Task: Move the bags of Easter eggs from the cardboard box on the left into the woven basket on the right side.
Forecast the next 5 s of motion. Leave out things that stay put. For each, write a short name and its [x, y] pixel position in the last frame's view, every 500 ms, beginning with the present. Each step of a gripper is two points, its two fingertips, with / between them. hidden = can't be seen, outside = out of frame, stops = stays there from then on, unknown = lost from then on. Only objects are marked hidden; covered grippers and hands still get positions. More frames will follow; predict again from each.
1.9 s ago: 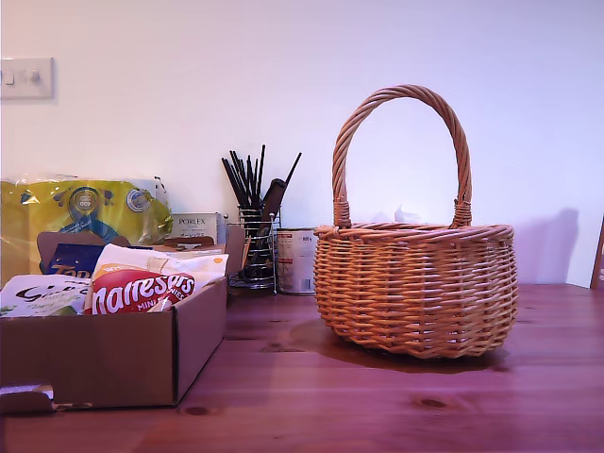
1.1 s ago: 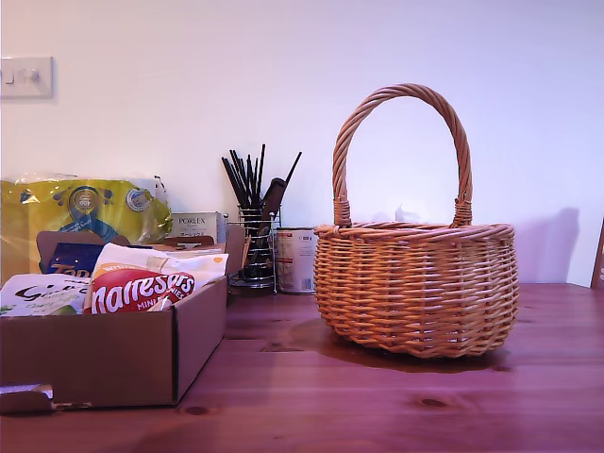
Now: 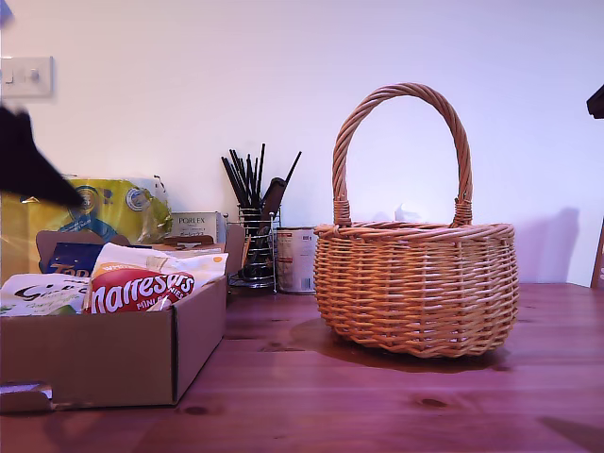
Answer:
red Maltesers bag: [149, 296] [149, 296] [149, 296] [137, 296] [133, 302] [128, 294] [141, 249] [222, 187] [334, 136] [436, 126] [433, 169]
white and green Galaxy bag: [43, 310] [43, 310] [43, 310] [43, 310] [43, 310] [44, 310] [50, 311] [71, 311] stops
white and green Galaxy bag: [170, 291] [170, 291] [170, 291] [170, 291] [170, 291] [170, 291] [167, 291] [158, 294] stops
blue Terry's chocolate orange bag: [87, 290] [87, 290] [87, 290] [87, 290] hidden hidden [82, 291] [75, 294] stops
cardboard box: [92, 328] [92, 328] [92, 328] [92, 328] [95, 330] [96, 330] [99, 329] [110, 329] stops
left gripper: [82, 203]/[78, 205] [132, 219]/[128, 221] [142, 260]/[106, 260] [158, 278]/[115, 276] [144, 308]/[117, 301] [138, 311]/[122, 303] [163, 250]/[151, 246] [238, 179]/[227, 179] [346, 132]/[336, 133] [444, 129]/[435, 129] [435, 178]/[426, 174]
right gripper: [588, 104]/[595, 116] [587, 102]/[595, 114] [587, 102]/[595, 114] [587, 102]/[595, 114] [587, 102]/[595, 114] [587, 102]/[595, 114] [587, 102]/[595, 114] [587, 102]/[595, 114] [593, 113]/[599, 125] [598, 124]/[602, 135] outside

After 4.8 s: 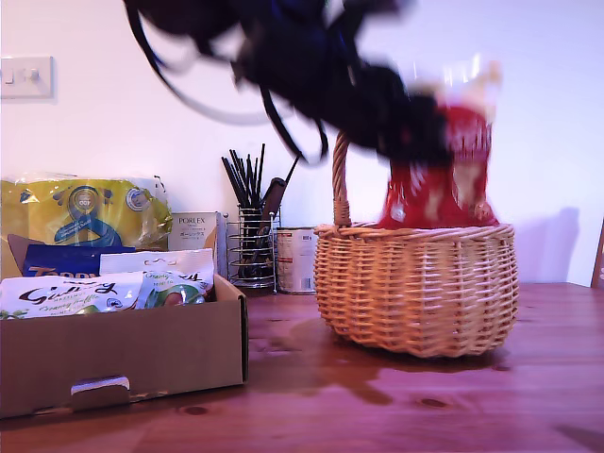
red Maltesers bag: [444, 153] [418, 193] hidden hidden hidden hidden hidden hidden hidden hidden hidden
left gripper: [448, 160]/[439, 159] [415, 204]/[408, 198] [415, 200]/[402, 195] [415, 196]/[397, 191] [375, 113]/[367, 114] [240, 137]/[234, 138] [143, 163]/[138, 165] [87, 205]/[78, 205] [97, 304]/[69, 294] [94, 321]/[71, 311] [107, 327]/[86, 316]
right gripper: outside outside outside outside outside [502, 77]/[510, 90] [471, 109]/[479, 122] [430, 152]/[438, 164] stops

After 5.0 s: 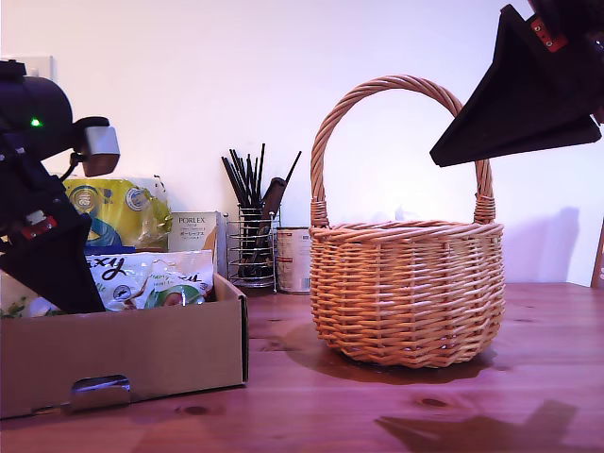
white and green Galaxy bag: [73, 308] [73, 303] [134, 210] [277, 127] [369, 116] [390, 169] hidden hidden hidden hidden hidden
left gripper: [107, 327]/[86, 316] [103, 320]/[91, 314] [168, 213]/[159, 210] [300, 122]/[291, 123] [396, 117]/[387, 117] [417, 173]/[408, 171] [423, 179]/[407, 176] [382, 150]/[373, 150] [251, 135]/[244, 136] [152, 204]/[146, 207] [151, 236]/[144, 237]
right gripper: [430, 153]/[439, 165] [431, 154]/[440, 167] [437, 157]/[445, 170] [472, 138]/[481, 151] [556, 65]/[567, 78] [572, 70]/[584, 84] stops

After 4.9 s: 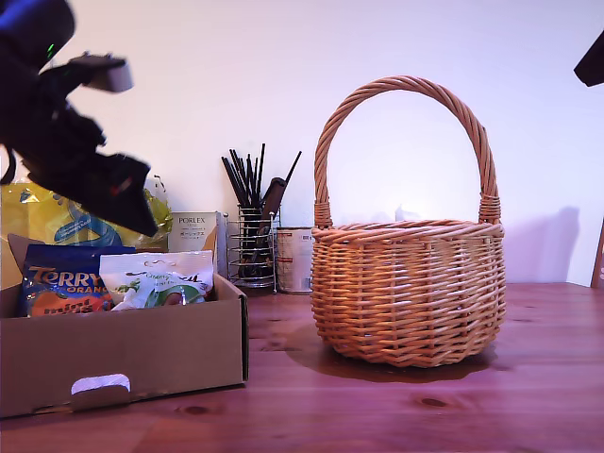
white and green Galaxy bag: [158, 294] [158, 294] [162, 296] [169, 300] [201, 301] [226, 301] [226, 322] [222, 306] [224, 185] [343, 157] [400, 164]
blue Terry's chocolate orange bag: [75, 294] [75, 294] [78, 294] [85, 295] [117, 298] [140, 299] [140, 306] stops
cardboard box: [110, 329] [110, 329] [113, 329] [109, 329] [155, 331] [190, 332] [190, 332] [195, 332] stops
left gripper: [155, 232]/[149, 234] [138, 252]/[122, 249] [139, 271]/[104, 270] [154, 293]/[111, 297] [197, 289]/[159, 297] [228, 282]/[195, 289] [247, 321]/[219, 327] [241, 307]/[231, 310] [226, 176]/[220, 181] [338, 147]/[332, 152] [393, 154]/[386, 159]

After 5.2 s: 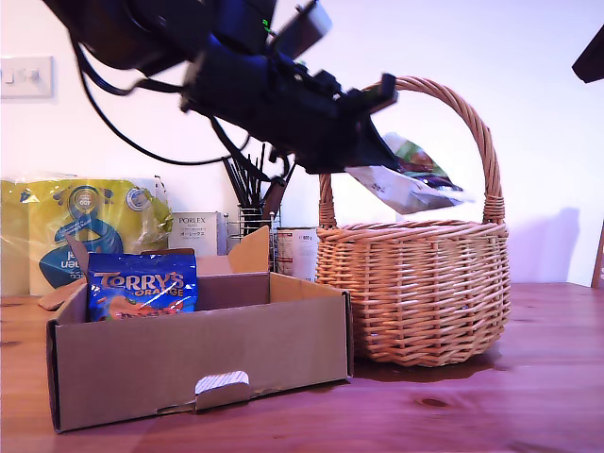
white and green Galaxy bag: [407, 176] [399, 219] [389, 227] [385, 230] stops
blue Terry's chocolate orange bag: [142, 304] [142, 304] [142, 304] [142, 304] [142, 304] [142, 304] [142, 304] [145, 305] [147, 307] [150, 305] [158, 290]
left gripper: [399, 167]/[393, 172] [428, 205]/[402, 210] [420, 203]/[381, 204] [373, 167]/[334, 171] [229, 196]/[216, 199] [149, 196]/[143, 199] [165, 219]/[160, 221] [159, 248]/[147, 248] [149, 267]/[129, 266] [145, 281]/[119, 278] [163, 280]/[139, 272]

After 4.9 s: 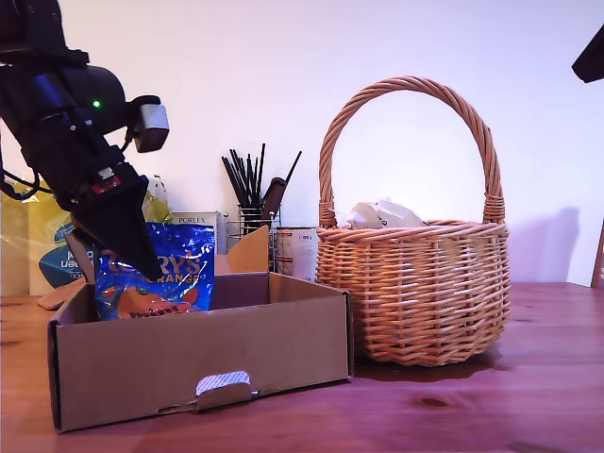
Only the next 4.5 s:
blue Terry's chocolate orange bag: [155, 292] [173, 285] [184, 310] [196, 290] [231, 211] [291, 129] [329, 113] [375, 144] [400, 182] [410, 179]
left gripper: [158, 278]/[132, 270] [186, 288]/[165, 278] [186, 343]/[170, 330] [194, 314]/[184, 309] [235, 227]/[225, 223] [297, 145]/[288, 142] [336, 124]/[326, 124] [387, 136]/[375, 141] [403, 173]/[381, 177] [413, 165]/[370, 168]
right gripper: [572, 67]/[584, 81] [572, 67]/[584, 81] [572, 67]/[584, 81] [572, 67]/[584, 81] [572, 67]/[584, 81] [576, 71]/[588, 85] [583, 80]/[595, 93] [586, 83]/[599, 97] stops

